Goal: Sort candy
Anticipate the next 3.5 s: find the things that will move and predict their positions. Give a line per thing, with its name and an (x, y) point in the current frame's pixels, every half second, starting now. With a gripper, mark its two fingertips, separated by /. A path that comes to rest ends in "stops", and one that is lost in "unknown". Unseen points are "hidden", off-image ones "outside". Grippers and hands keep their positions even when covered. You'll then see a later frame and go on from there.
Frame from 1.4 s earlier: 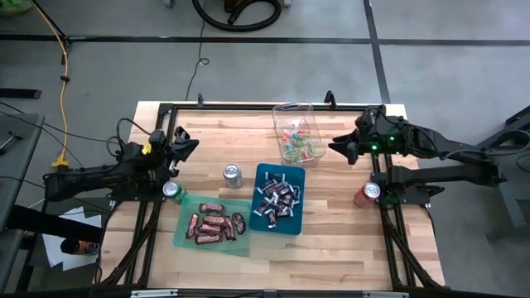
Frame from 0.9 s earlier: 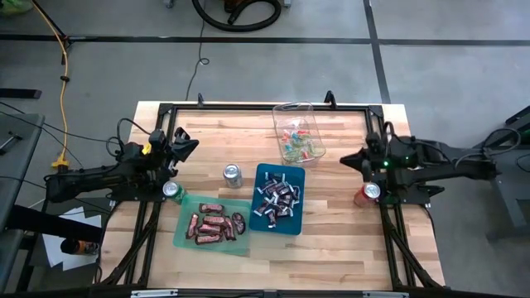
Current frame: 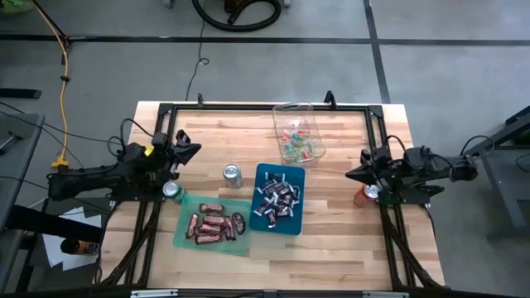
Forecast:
robot's left gripper: (202, 146)/(202, 146) (201, 149)/(201, 149) (192, 146)/(192, 146) (195, 149)/(195, 149) (207, 174)/(207, 174) stops
robot's right gripper: (345, 175)/(345, 175) (336, 182)/(336, 182) (334, 186)/(334, 186) stops

